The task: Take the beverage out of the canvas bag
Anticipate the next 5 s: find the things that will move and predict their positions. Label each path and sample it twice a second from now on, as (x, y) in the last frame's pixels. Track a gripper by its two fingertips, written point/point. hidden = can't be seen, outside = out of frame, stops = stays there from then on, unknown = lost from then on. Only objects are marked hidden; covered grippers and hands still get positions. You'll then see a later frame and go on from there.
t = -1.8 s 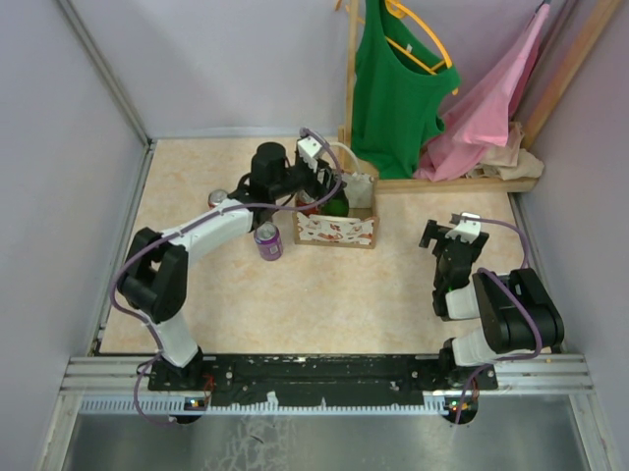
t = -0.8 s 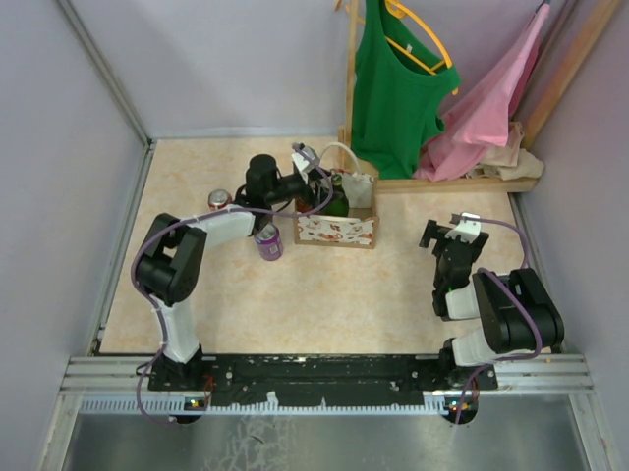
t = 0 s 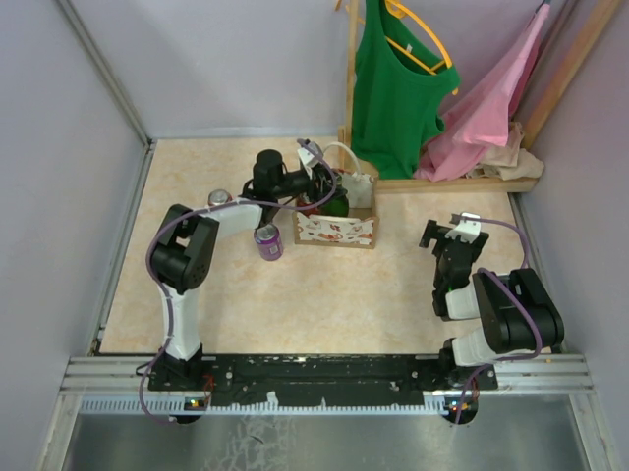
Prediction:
green glass bottle: (336, 200) (336, 200) (337, 198) (336, 175) (284, 181) (225, 207) (220, 224) (225, 235) (234, 236) (239, 235) (239, 235)
robot's left gripper: (339, 177)/(347, 191) (344, 178)/(348, 186) (344, 177)/(347, 183) (343, 146)/(347, 153) (293, 120)/(302, 129) (220, 167)/(232, 171) (221, 211)/(232, 212) (212, 205)/(223, 205) (223, 206)/(233, 206) (212, 194)/(244, 194) (255, 124)/(288, 138)

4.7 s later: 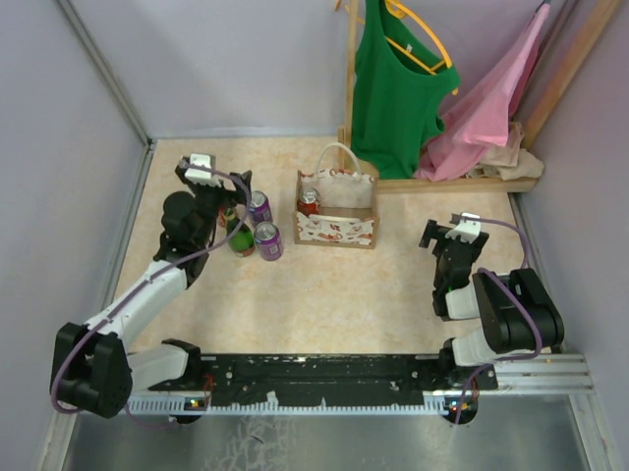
red soda can: (309, 204) (309, 204) (309, 204) (309, 204) (309, 204) (309, 204) hidden hidden (325, 200) (328, 182) (307, 174)
robot's left gripper: (216, 167)/(250, 171) (306, 129)/(328, 143) (312, 165)/(334, 182) (309, 175)/(331, 191) (308, 183)/(330, 200) (303, 185)/(327, 202) (301, 196)/(323, 212) (307, 198)/(324, 211) (322, 188)/(338, 202) (324, 166)/(340, 183) (306, 154)/(324, 171)

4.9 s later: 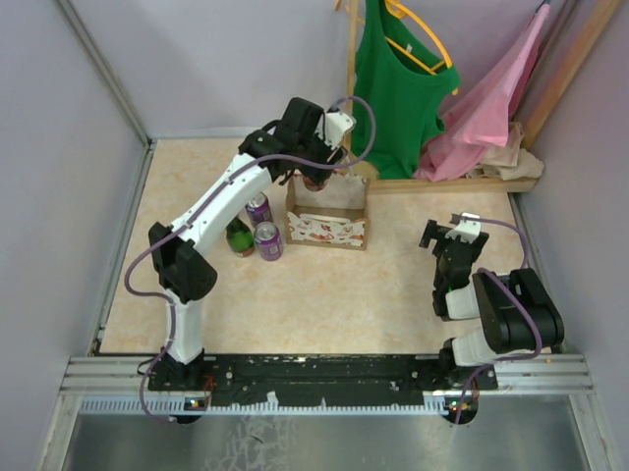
red soda can: (316, 175) (240, 167) (206, 199) (206, 231) (208, 237) stops
robot's left gripper: (309, 156)/(327, 173) (223, 138)/(247, 148) (189, 187)/(215, 189) (189, 228)/(214, 225) (193, 233)/(216, 228) (190, 233)/(218, 225) (186, 221)/(217, 212) (172, 193)/(206, 183) (149, 177)/(184, 166) (73, 166)/(115, 143) (36, 179)/(79, 149)

